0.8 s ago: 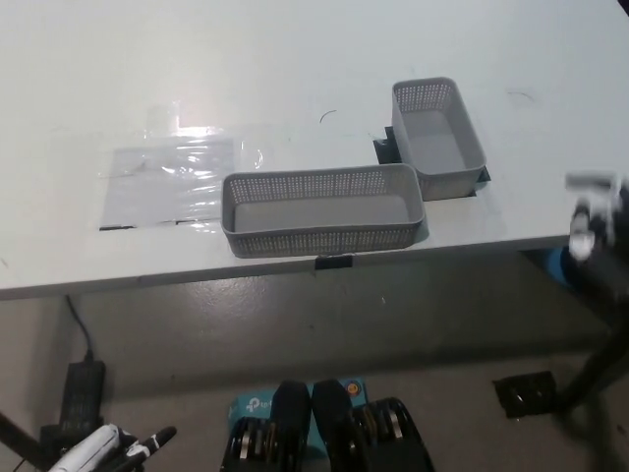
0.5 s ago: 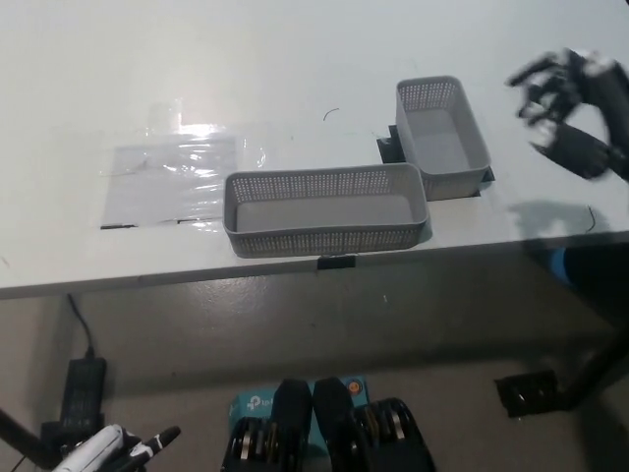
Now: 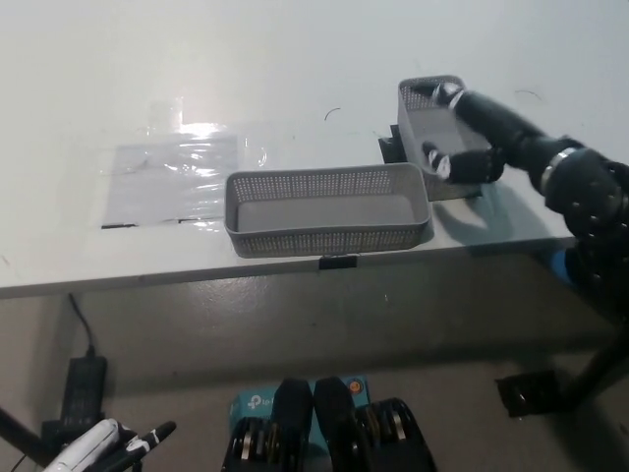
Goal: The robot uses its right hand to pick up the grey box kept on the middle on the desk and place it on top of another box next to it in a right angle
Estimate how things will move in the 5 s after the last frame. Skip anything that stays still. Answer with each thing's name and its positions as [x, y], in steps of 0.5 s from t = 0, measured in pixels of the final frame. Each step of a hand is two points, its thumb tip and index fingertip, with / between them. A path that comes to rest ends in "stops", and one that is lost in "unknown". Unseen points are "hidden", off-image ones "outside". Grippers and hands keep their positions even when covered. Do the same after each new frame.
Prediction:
small grey perforated basket: [440, 138] [442, 136] [447, 133] [456, 129] [463, 130] [485, 124] [508, 54] [407, 45] [360, 107] [368, 155] [362, 176]
left robot hand: [175, 425]/[138, 470] [171, 422]/[133, 470] [167, 420]/[128, 470] [166, 424]/[126, 470] [165, 426]/[129, 470] [164, 429]/[129, 470] [162, 433]/[127, 470] [162, 428]/[125, 470] [163, 426]/[127, 470] [163, 413]/[126, 468] [165, 406]/[128, 463]
right robot hand: [427, 146]/[411, 88] [435, 184]/[418, 134] [439, 201]/[425, 166] [435, 189]/[424, 172] [436, 188]/[424, 170] [459, 183]/[448, 161] [482, 113]/[473, 83] [385, 115]/[377, 74] [342, 161]/[331, 128] [348, 195]/[335, 168] [342, 219]/[330, 198]

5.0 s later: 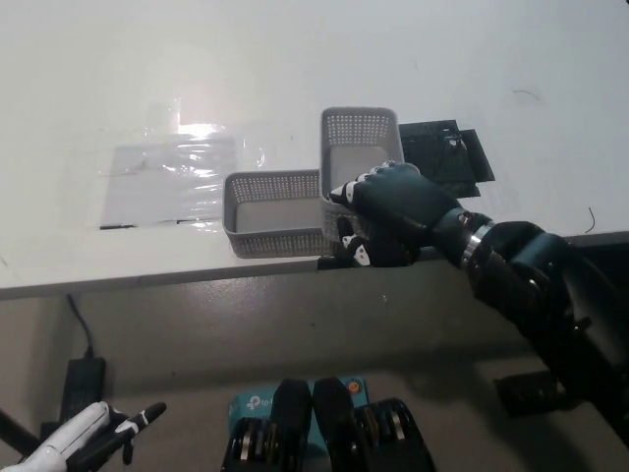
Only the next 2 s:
small grey perforated basket: [362, 176] [354, 175] [340, 174] [326, 174] [326, 174]
left robot hand: [165, 406]/[128, 463] [166, 407]/[128, 463] [167, 412]/[129, 466] [167, 419]/[131, 470] [169, 422]/[131, 470]
right robot hand: [342, 219]/[330, 198] [340, 226]/[326, 206] [342, 231]/[312, 204] [343, 227]/[291, 184] [338, 220]/[285, 170]

